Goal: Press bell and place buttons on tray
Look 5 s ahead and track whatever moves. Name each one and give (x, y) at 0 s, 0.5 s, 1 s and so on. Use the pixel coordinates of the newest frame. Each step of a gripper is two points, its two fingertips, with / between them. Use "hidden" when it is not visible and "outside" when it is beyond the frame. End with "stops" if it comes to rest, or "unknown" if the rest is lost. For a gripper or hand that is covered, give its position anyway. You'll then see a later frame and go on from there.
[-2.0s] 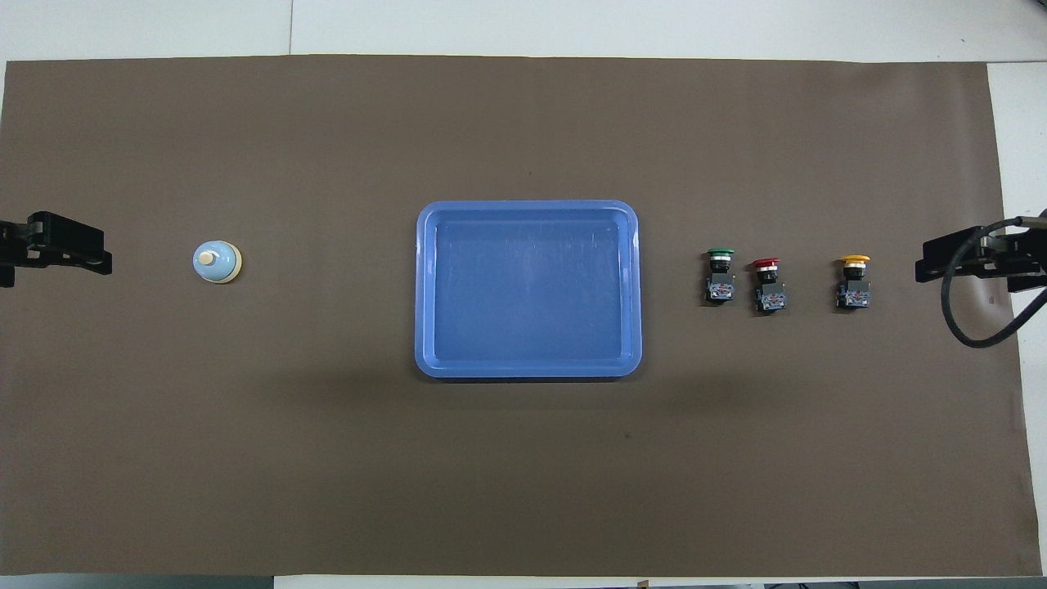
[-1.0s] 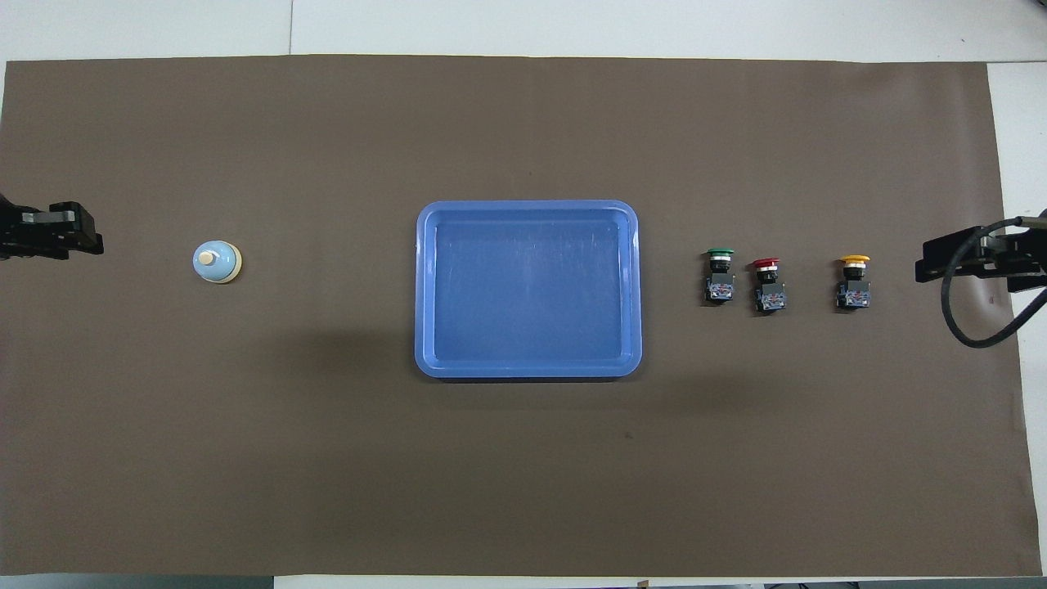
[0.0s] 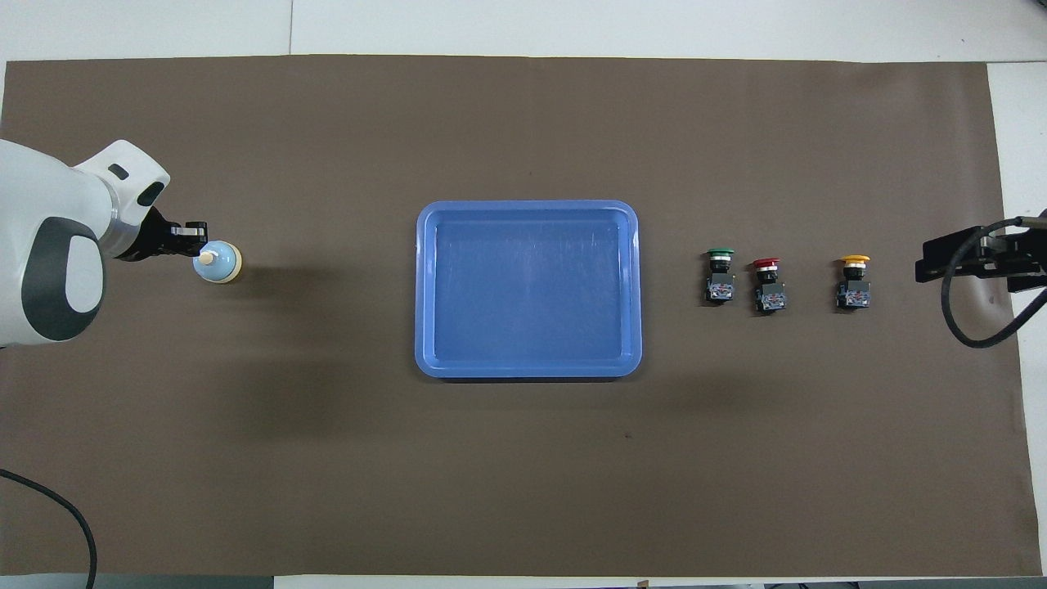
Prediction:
robot's left gripper: (192, 247)/(191, 247) (208, 258)/(207, 258) (174, 236)/(166, 237) (126, 267)/(43, 276) (112, 276)/(26, 285) stops
robot's right gripper: (1010, 281)/(923, 272) (1010, 281)/(923, 272) (1010, 281)/(923, 272) (1010, 281)/(923, 272) (1010, 281)/(923, 272) (1010, 281)/(923, 272) (1010, 281)/(923, 272) (1010, 281)/(923, 272) (1011, 256)/(927, 249) (954, 245)/(887, 243) (908, 270)/(846, 271)

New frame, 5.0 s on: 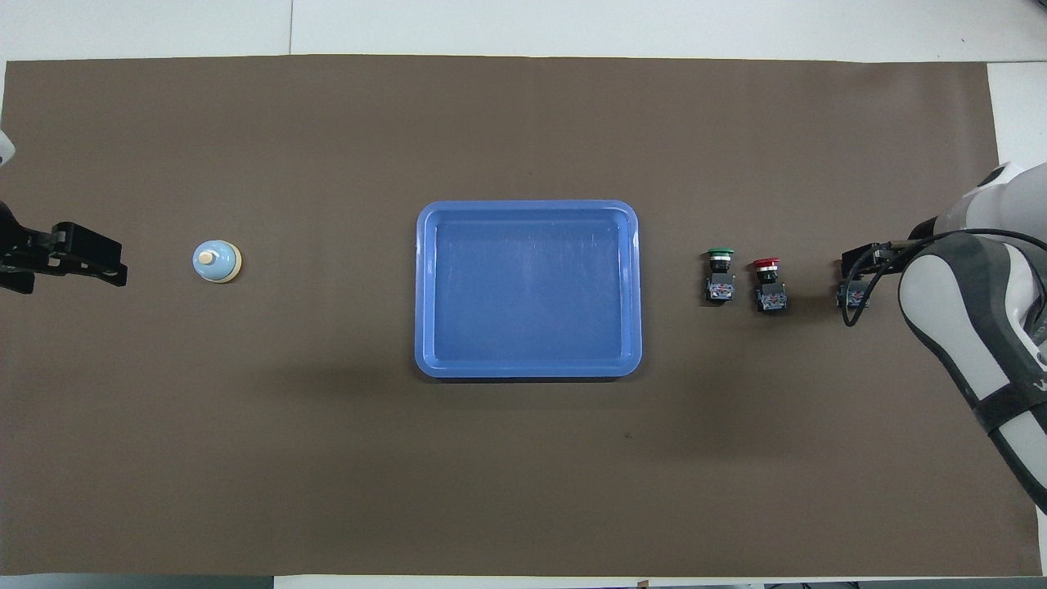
yellow push button: (852, 281) (852, 281) (852, 281) (852, 281) (852, 281) (852, 267) hidden hidden hidden hidden (591, 286)
robot's right gripper: (908, 270)/(846, 270) (909, 271)/(847, 272) (898, 282)/(839, 284) (895, 285)/(836, 287) (890, 290)/(836, 290) (867, 286)/(842, 286) (762, 257)/(733, 255) (638, 288)/(610, 284) (611, 286)/(586, 282) (611, 294)/(574, 288) (699, 260)/(637, 252)

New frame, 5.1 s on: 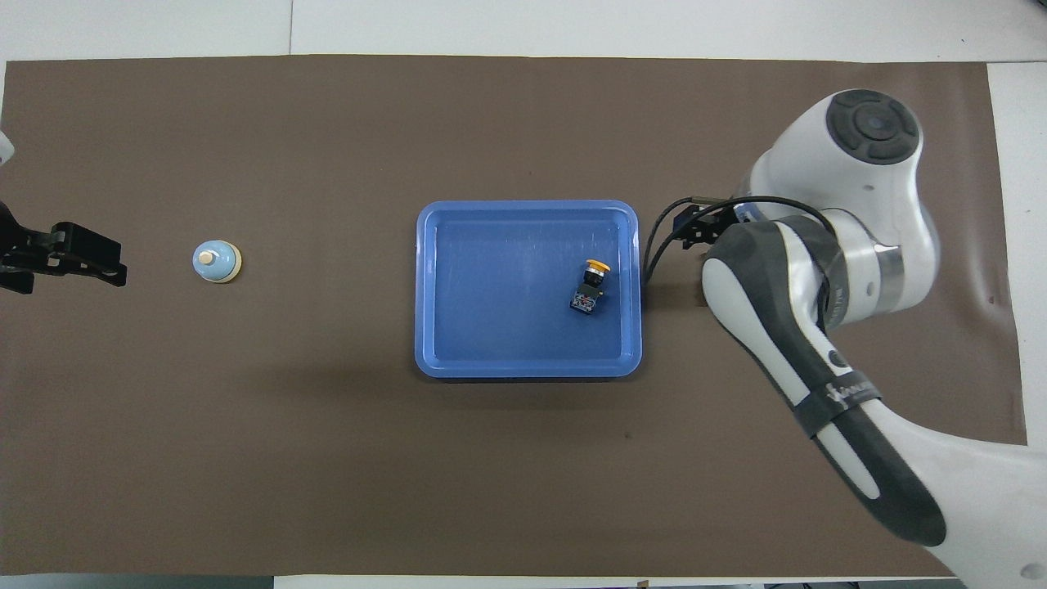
red push button: hidden (769, 285) (769, 285) (769, 285) (768, 283) (748, 268) (653, 240) hidden (520, 280) stops
robot's right gripper: (750, 251)/(686, 242) (840, 275)/(779, 268) (824, 274)/(764, 273) (813, 287)/(755, 287) (792, 292)/(749, 293) (776, 273)/(751, 275) (628, 264)/(600, 263) (535, 283)/(510, 280) (565, 275)/(510, 268) (717, 247)/(653, 238) (761, 272)/(702, 265)

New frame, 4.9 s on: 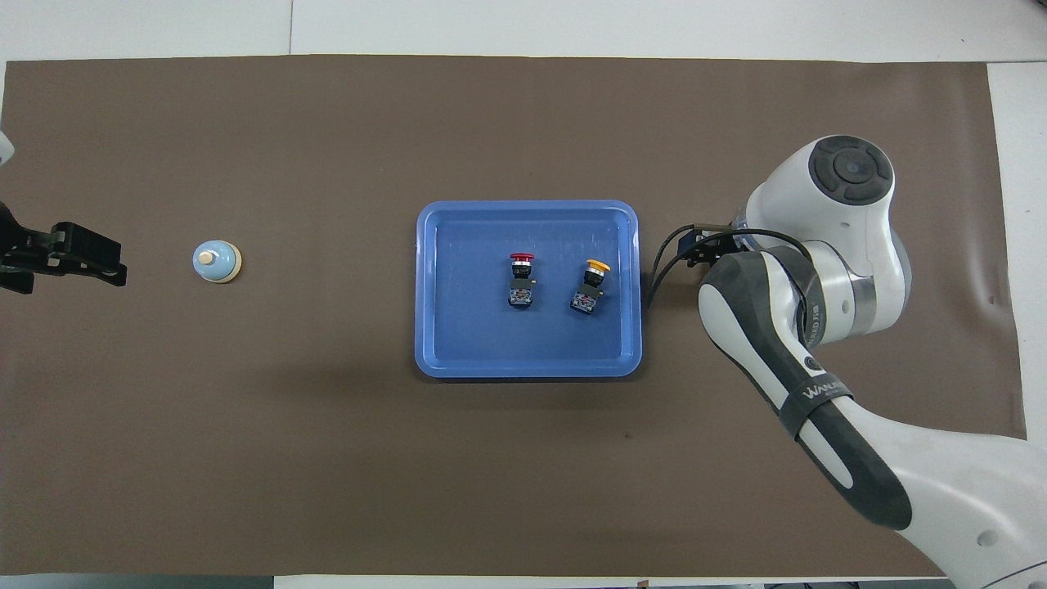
green push button: hidden (720, 275) (720, 275) hidden hidden hidden hidden (471, 298) stops
robot's right gripper: (754, 269)/(695, 261) (755, 282)/(701, 276) (732, 284)/(708, 282) (642, 254)/(615, 251) (501, 294)/(475, 292) (500, 305)/(461, 304) (577, 264)/(509, 259) (805, 242)/(723, 248) (935, 273)/(852, 276) (975, 259)/(890, 259) (976, 262)/(891, 260)

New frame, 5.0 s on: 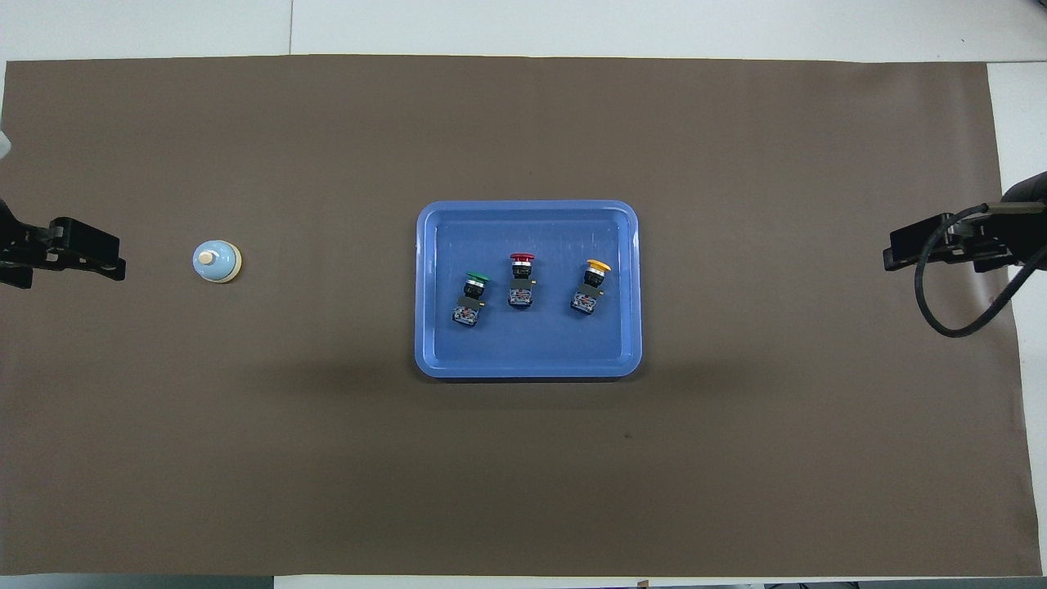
robot's left gripper: (114, 272)/(27, 280) (142, 258)/(105, 263) (163, 272)/(162, 272) (176, 267)/(175, 267) (192, 260)/(192, 260) (206, 255)/(205, 255) (177, 245)/(151, 249) (128, 278)/(46, 289) (114, 282)/(29, 293) (106, 269)/(19, 281) (92, 258)/(2, 269)
robot's right gripper: (976, 262)/(891, 260) (992, 261)/(904, 261) (993, 266)/(905, 266) stops

